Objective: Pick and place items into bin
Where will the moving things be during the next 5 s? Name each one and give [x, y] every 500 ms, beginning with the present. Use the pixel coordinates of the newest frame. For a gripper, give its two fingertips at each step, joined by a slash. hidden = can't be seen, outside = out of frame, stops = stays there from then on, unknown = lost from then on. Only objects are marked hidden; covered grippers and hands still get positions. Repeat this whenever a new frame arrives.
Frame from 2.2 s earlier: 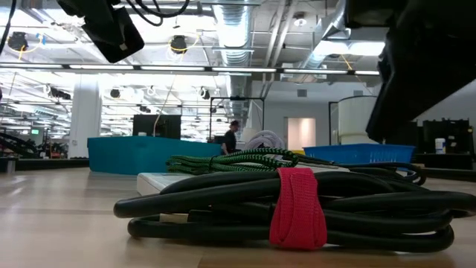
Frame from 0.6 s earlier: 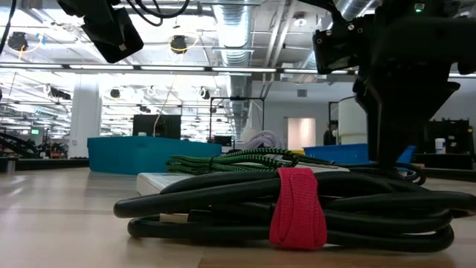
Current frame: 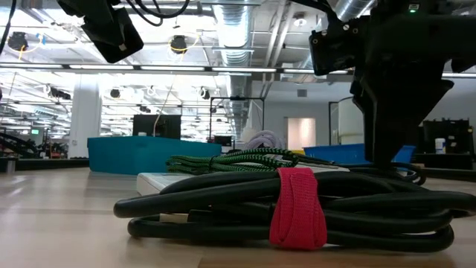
thin black cable bundle: [357, 169] [357, 169] [357, 169] [357, 169] [356, 167] [344, 156] [324, 110] [300, 67] [281, 38] [274, 33] [258, 21]
robot's left gripper: [118, 41]/[107, 26] [118, 41]/[107, 26] [118, 41]/[107, 26] [118, 41]/[107, 26] [117, 41]/[106, 25] [117, 41]/[106, 25] [128, 48]/[119, 35] [174, 38]/[171, 31] outside outside [215, 18]/[207, 7]
robot's right gripper: [381, 168]/[372, 164] [383, 168]/[372, 164] [383, 168]/[365, 163] [388, 193]/[377, 188] [390, 200]/[387, 198] [377, 194]/[375, 192] [355, 135]/[355, 134] [309, 72]/[310, 73] [300, 65]/[302, 66] [296, 62]/[298, 63] [270, 45]/[272, 48]

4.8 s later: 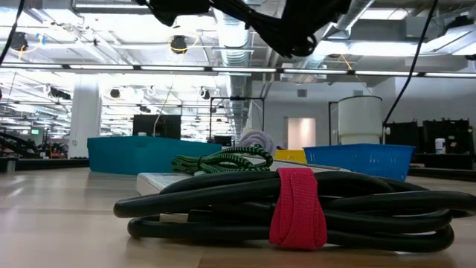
thin black cable bundle: [260, 22] [254, 20] [247, 18] [233, 28] [219, 37] [187, 52] [161, 61] hidden hidden hidden hidden
robot's left gripper: [208, 7]/outside [223, 20]/[215, 9] outside outside outside [196, 45]/[196, 46] [172, 63]/[173, 65] [168, 67]/[172, 73] [168, 77]/[173, 80] stops
robot's right gripper: [276, 49]/[278, 52] [267, 46]/[269, 49] [259, 43]/[262, 46] [260, 44]/[263, 47] [255, 38]/[264, 48] [293, 59]/[300, 64] [304, 51]/[313, 62] [313, 43]/[320, 57] [313, 41]/[320, 57] [287, 30]/[295, 55] [257, 94]/[270, 96]

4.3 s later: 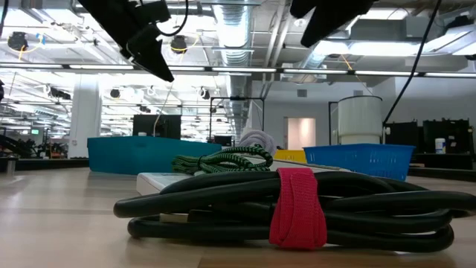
pale lilac cable bundle: [254, 145] [254, 145] [254, 145] [254, 145] [254, 145] [254, 145] [246, 129] [236, 109] [225, 88] [219, 71] [215, 54]
robot's left gripper: [168, 79]/[172, 81] [170, 76]/[174, 77] [170, 76]/[174, 77] [170, 76]/[174, 77] [170, 76]/[173, 78] [170, 76]/[174, 78] [170, 76]/[174, 78] [170, 76]/[174, 78] [170, 78]/[173, 78] [177, 74]/[179, 70] [170, 69]/[161, 59]
robot's right gripper: [297, 17]/[306, 46] [260, 83]/[273, 91] [248, 98]/[264, 100] [246, 117]/[263, 116] [248, 139]/[265, 131] [249, 146]/[266, 139] [258, 146]/[260, 145] [258, 145]/[258, 145] [254, 90]/[254, 90] [237, 39]/[237, 39] [241, 32]/[241, 32]

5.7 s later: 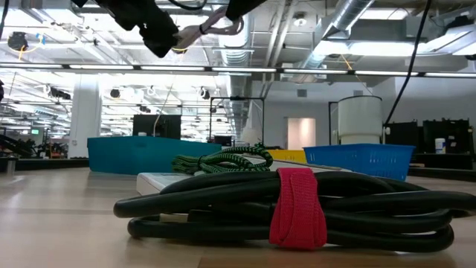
pale lilac cable bundle: [207, 28] [198, 9] [196, 14] [196, 19] [197, 25] [196, 69] [174, 91] hidden hidden hidden hidden
robot's left gripper: [181, 41]/[168, 25] [181, 41]/[168, 26] [175, 34]/[173, 33] [176, 37]/[176, 36] [177, 42]/[177, 42] [179, 76]/[179, 76] [159, 94]/[159, 94] [157, 94]/[159, 96] [158, 95]/[161, 97] stops
robot's right gripper: [233, 18]/[233, 18] outside [218, 8]/[218, 8] [215, 9]/[220, 9] [208, 11]/[224, 15] [251, 34]/[262, 40] [270, 37]/[285, 45] [268, 52]/[283, 57] [236, 37]/[260, 52] [174, 36]/[213, 55] [160, 62]/[201, 78]

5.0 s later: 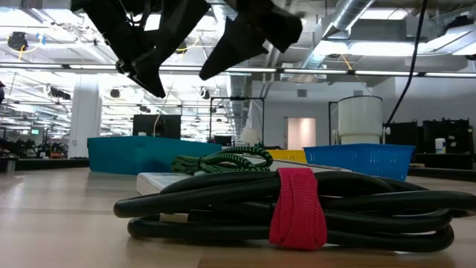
robot's right gripper: [160, 62]/[201, 78] [162, 75]/[201, 88] [156, 86]/[195, 109] [160, 103]/[197, 122] [159, 137]/[198, 148] [157, 138]/[196, 149] [159, 137]/[198, 148] [157, 134]/[199, 145] [155, 131]/[198, 142] [155, 130]/[198, 141] [158, 135]/[199, 145]

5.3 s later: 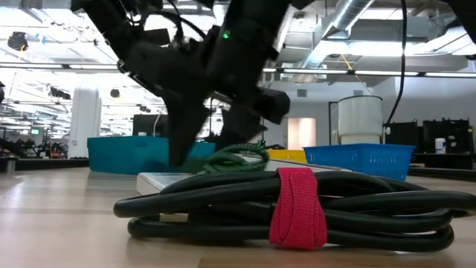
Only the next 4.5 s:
green braided cable bundle: [225, 161] [236, 162] [244, 162] [247, 163] [258, 164] [269, 165] [279, 166] [289, 165] [284, 104] [228, 25]
thick black cable with red strap: [295, 210] [299, 212] [304, 214] [305, 214] [309, 214] [314, 214] stops
flat white box: [244, 181] [249, 181] [254, 182] [254, 182] [256, 185] [257, 188] stops
robot's right gripper: [169, 159]/[209, 163] [159, 183]/[200, 184] [161, 176]/[190, 178] [176, 163]/[205, 166] [184, 166]/[210, 169] [198, 170]/[217, 172] [204, 169]/[210, 170] [206, 168]/[207, 168] [201, 96]/[202, 97] [196, 0]/[197, 0]

